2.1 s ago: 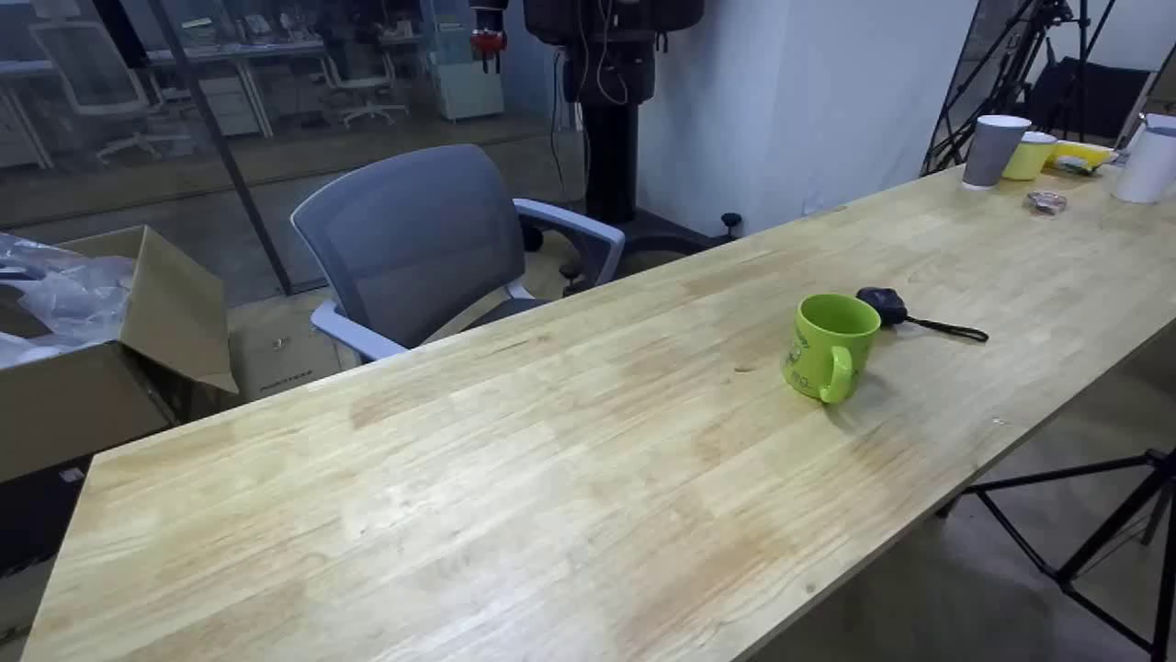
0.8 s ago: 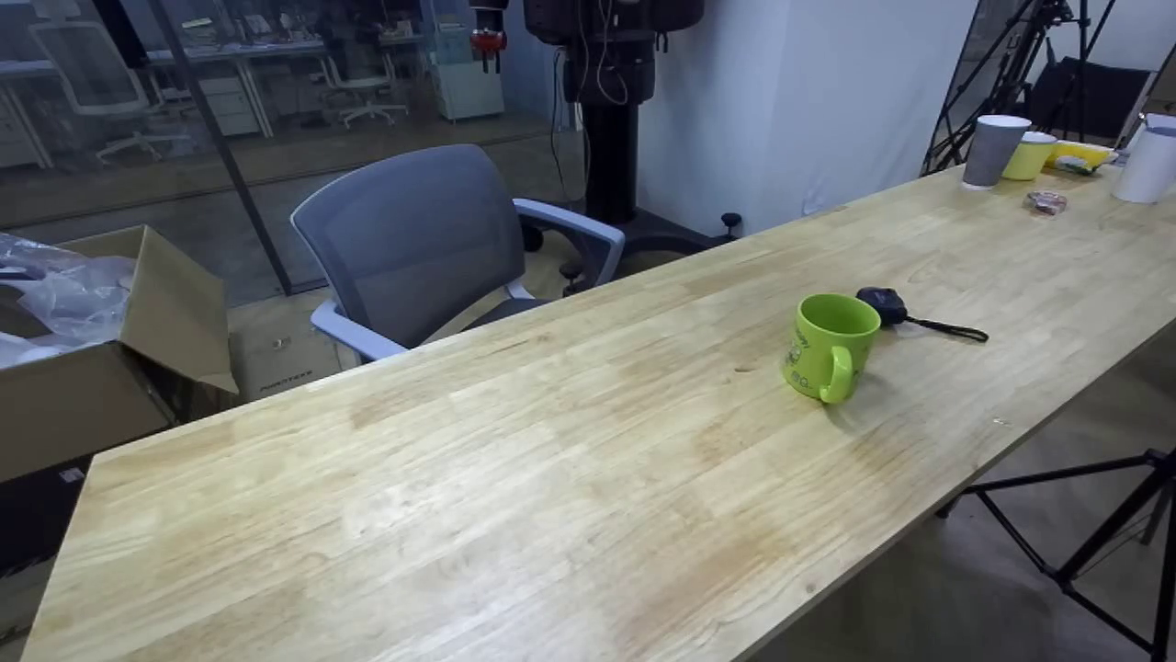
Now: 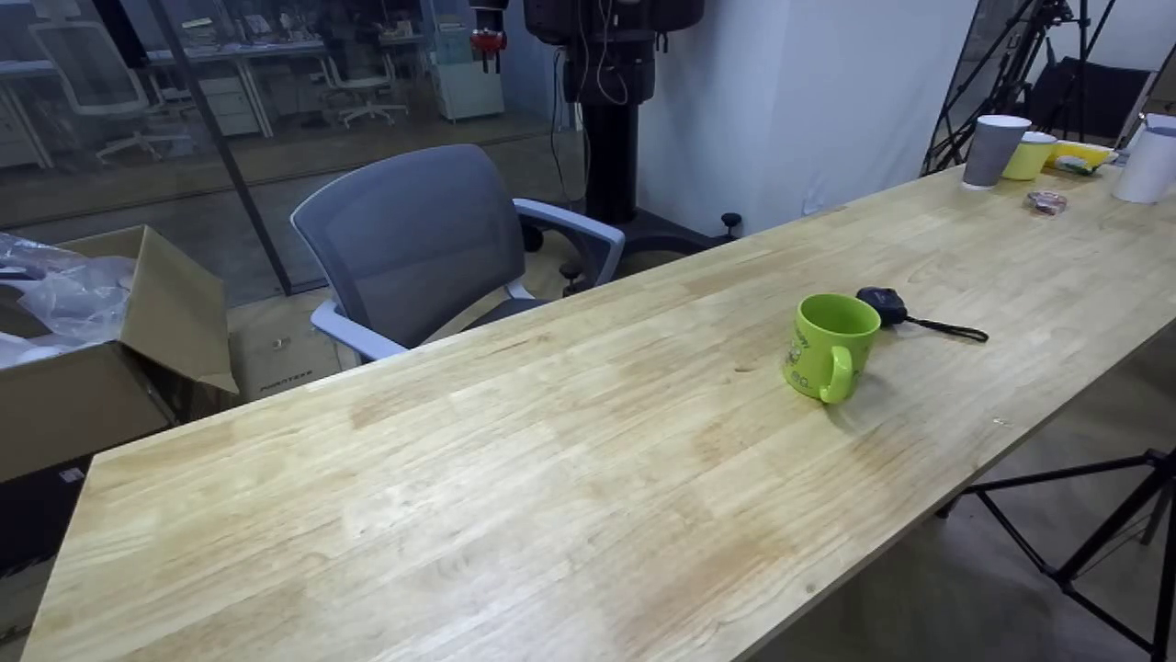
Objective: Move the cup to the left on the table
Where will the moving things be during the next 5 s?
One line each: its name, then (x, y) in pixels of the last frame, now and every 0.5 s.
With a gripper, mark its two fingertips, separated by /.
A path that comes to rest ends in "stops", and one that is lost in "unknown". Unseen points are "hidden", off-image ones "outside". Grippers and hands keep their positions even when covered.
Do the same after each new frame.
gripper: outside outside (960, 30)/(922, 35) (942, 118)/(904, 144) (915, 149)/(878, 179) (909, 188)/(873, 222) (909, 188)/(873, 222) (912, 205)/(877, 240) (917, 255)/(883, 291) (903, 265)/(858, 298) (867, 268)/(824, 300)

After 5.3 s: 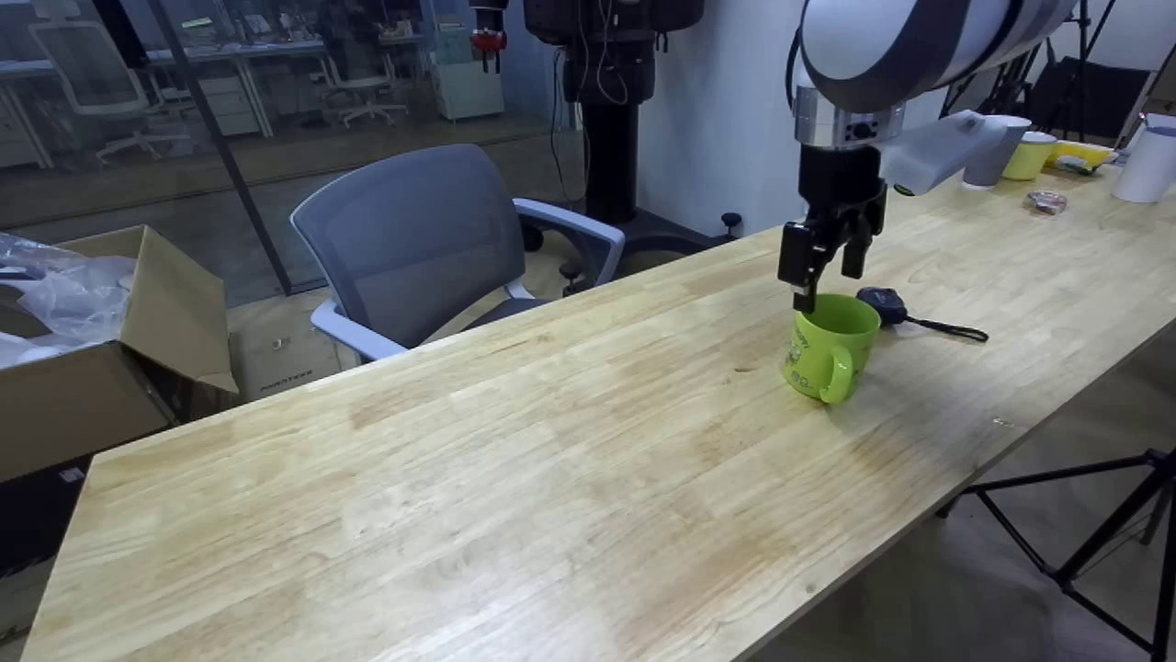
green mug: (831, 348) (831, 348) (831, 348) (831, 348) (831, 348) (831, 348) (831, 348) (831, 347) (832, 344) (820, 308) (812, 279)
gripper: (849, 277)/(806, 310) (810, 298)/(768, 333) (818, 299)/(772, 333) (833, 303)/(783, 336) (840, 313)/(787, 347) (830, 314)/(778, 347) (827, 316)/(778, 347) (819, 334)/(797, 348) (813, 343)/(807, 346) (799, 311)/(793, 314) (791, 269)/(785, 272)

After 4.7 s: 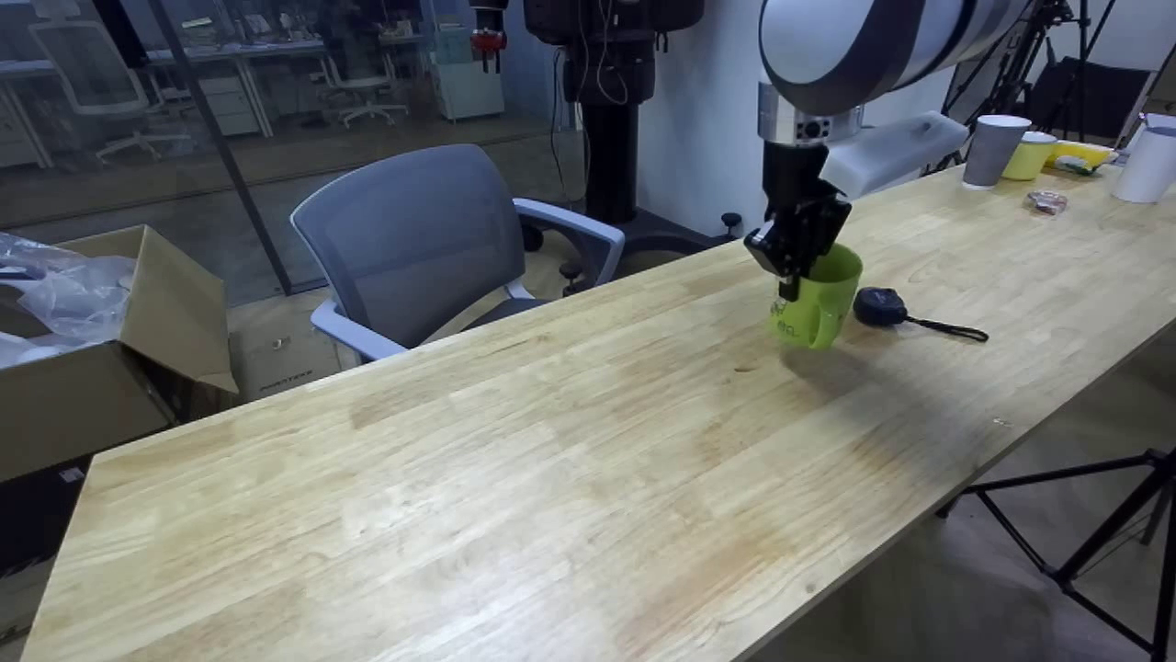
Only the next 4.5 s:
green mug: (816, 296) (811, 270) (777, 288) (741, 313) (719, 333) (703, 351) (687, 368) stops
gripper: (795, 295)/(790, 298) (790, 265)/(783, 268) (756, 285)/(751, 289) (720, 310)/(714, 314) (683, 339)/(677, 343) (663, 362)/(658, 366) (668, 370)/(662, 374) (675, 358)/(660, 369) (695, 332)/(655, 361) (667, 283)/(614, 319)

